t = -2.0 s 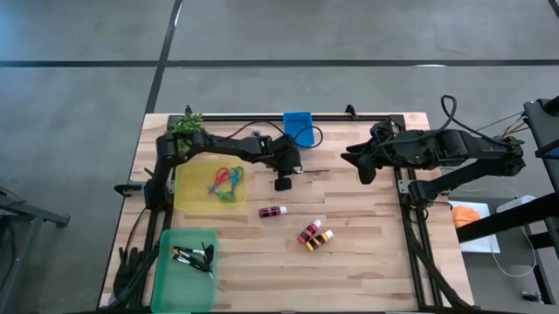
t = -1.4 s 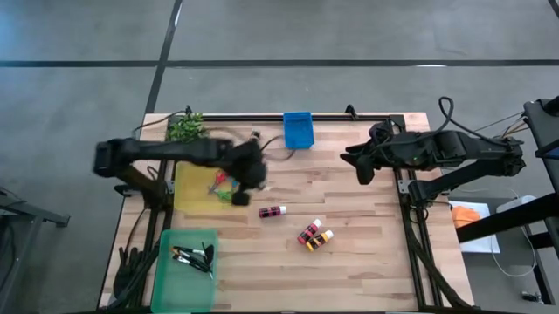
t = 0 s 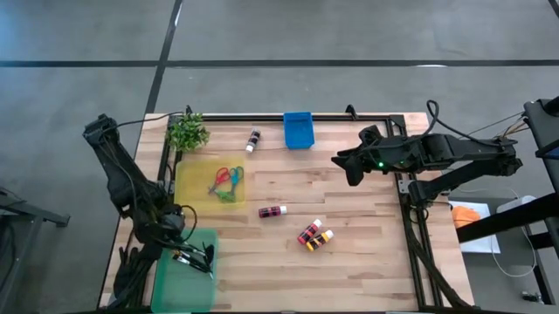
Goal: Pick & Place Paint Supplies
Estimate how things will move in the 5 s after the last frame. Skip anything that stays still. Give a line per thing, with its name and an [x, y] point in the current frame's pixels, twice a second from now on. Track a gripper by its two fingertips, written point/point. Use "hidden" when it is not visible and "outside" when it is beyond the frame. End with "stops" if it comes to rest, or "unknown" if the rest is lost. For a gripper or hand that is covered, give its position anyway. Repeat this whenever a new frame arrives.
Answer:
magenta paint bottle: [273, 211] [273, 211] [273, 211] [273, 211] [273, 211] [272, 211] [279, 208] [319, 195] [314, 192] [314, 201] [300, 193]
robot's left gripper: [178, 242]/[175, 249] [218, 211]/[216, 220] [277, 186]/[275, 194] [286, 202]/[283, 212] [286, 202]/[285, 213] [283, 204]/[283, 214] [289, 209]/[289, 215] [330, 193]/[329, 201] [322, 183]/[322, 190] [322, 193]/[323, 199] [304, 185]/[308, 190]
robot's right gripper: [331, 159]/[336, 155] [331, 162]/[336, 157] [331, 162]/[336, 157] [332, 163]/[336, 157] [332, 163]/[336, 157] [332, 163]/[337, 157] [332, 163]/[337, 157] [333, 164]/[337, 159] [332, 169]/[336, 163] [330, 171]/[334, 165] [330, 179]/[333, 172]

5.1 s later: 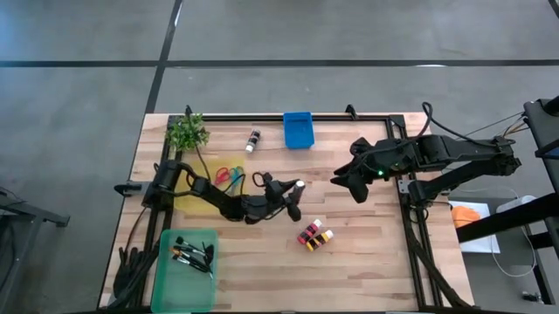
magenta paint bottle: [297, 192] [297, 188] [303, 178] [309, 169] [308, 173] [307, 177] [306, 181] stops
robot's left gripper: [301, 182]/[305, 187] [299, 175]/[304, 179] [312, 163]/[317, 167] [312, 156]/[318, 159] [312, 161]/[320, 167] [318, 162]/[326, 169] [292, 156]/[300, 165] [263, 162]/[270, 172] [264, 169]/[271, 179] stops
robot's right gripper: [331, 182]/[333, 175] [332, 186]/[333, 179] [336, 192]/[337, 184] [338, 196]/[338, 187] [338, 196]/[338, 187] [337, 195]/[337, 187] [336, 194]/[337, 185] [327, 191]/[324, 182] [319, 181]/[315, 173] [312, 179]/[307, 172] [313, 184]/[309, 177]

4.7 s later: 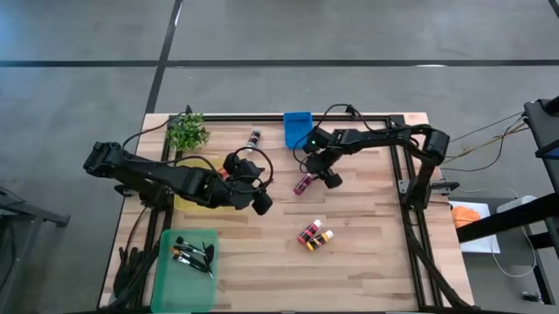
magenta paint bottle: [305, 183] [305, 184] [304, 175] [310, 169] [311, 166] [311, 168] [311, 171] [311, 171] [310, 171] [309, 168] [310, 162]
robot's left gripper: [265, 169]/[273, 179] [265, 169]/[273, 179] [265, 169]/[273, 179] [286, 168]/[288, 180] [296, 158]/[296, 179] [304, 159]/[303, 181] [305, 164]/[304, 179] [305, 164]/[303, 179] [305, 166]/[304, 176] [303, 165]/[303, 175] [301, 156]/[302, 167]
robot's right gripper: [311, 180]/[307, 173] [313, 184]/[310, 179] [313, 178]/[311, 173] [320, 175]/[319, 169] [321, 173]/[319, 169] [321, 177]/[319, 172] [321, 177]/[319, 172] [321, 178]/[319, 173] [321, 178]/[319, 173] [320, 175]/[315, 161] [337, 161]/[335, 135]

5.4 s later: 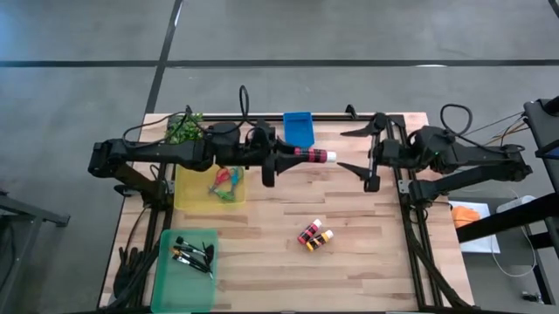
magenta paint bottle: [315, 155] [315, 153] [315, 152] [315, 153] [315, 152] [315, 141] [314, 133] hidden hidden hidden hidden
robot's left gripper: [305, 150]/[305, 158] [305, 148]/[305, 154] [305, 148]/[306, 154] [305, 148]/[305, 154] [305, 154]/[305, 161] [295, 167]/[295, 183] [256, 152]/[261, 171] [225, 145]/[232, 164] [219, 149]/[225, 168] [227, 153]/[234, 171] [231, 152]/[239, 168]
robot's right gripper: [338, 162]/[341, 135] [334, 164]/[335, 141] [327, 164]/[327, 147] [327, 161]/[328, 146] [327, 158]/[327, 150] [328, 157]/[328, 149] [316, 130]/[318, 124] [295, 119]/[298, 116] [297, 118]/[301, 115] [302, 115]/[305, 112] [302, 119]/[305, 115]

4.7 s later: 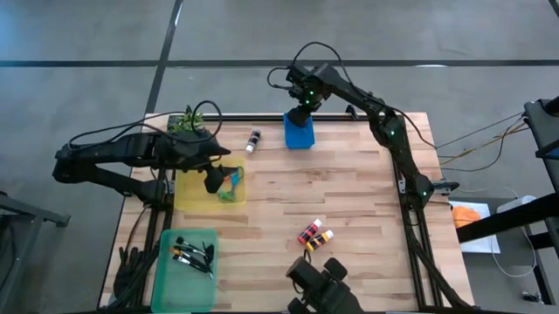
robot's left gripper: [231, 152]/[238, 169] [232, 153]/[239, 169] [232, 152]/[239, 168] [232, 152]/[239, 168] [232, 152]/[239, 168] [228, 150]/[237, 166] [237, 141]/[251, 152] [247, 135]/[260, 142] [247, 131]/[261, 138] [248, 137]/[261, 144] [251, 139]/[259, 144]
robot's right gripper: [302, 117]/[305, 114] [302, 119]/[305, 115] [302, 119]/[305, 116] [301, 120]/[304, 114] [299, 120]/[303, 114] [294, 113]/[298, 107] [289, 102]/[293, 96] [294, 94]/[298, 88] [291, 99]/[295, 92] [289, 104]/[293, 97] [290, 104]/[294, 97]

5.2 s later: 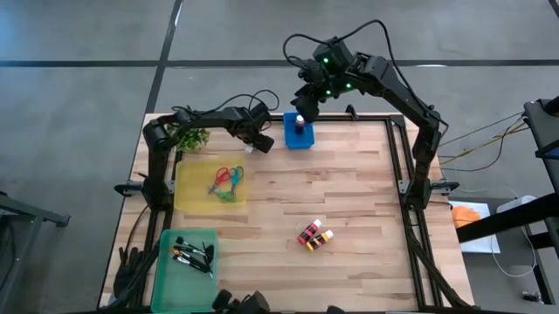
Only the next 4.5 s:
white paint bottle: [253, 140] [259, 133] [269, 114] [279, 116] [283, 123] [282, 124] [282, 126] [281, 126] [281, 126] hidden
robot's left gripper: [252, 140]/[259, 144] [258, 137]/[265, 139] [271, 109]/[275, 107] [285, 117]/[287, 113] [289, 122]/[290, 118] [290, 124]/[291, 120] [291, 126]/[292, 121] [291, 126]/[292, 121] [291, 123]/[292, 116] [269, 97]/[268, 92]
robot's right gripper: [291, 103]/[295, 96] [292, 106]/[295, 98] [303, 129]/[301, 117] [298, 137]/[293, 126] [286, 141]/[281, 132] [281, 139]/[276, 131] [282, 137]/[275, 129] [281, 137]/[277, 132] [282, 137]/[278, 131] [292, 126]/[291, 118]

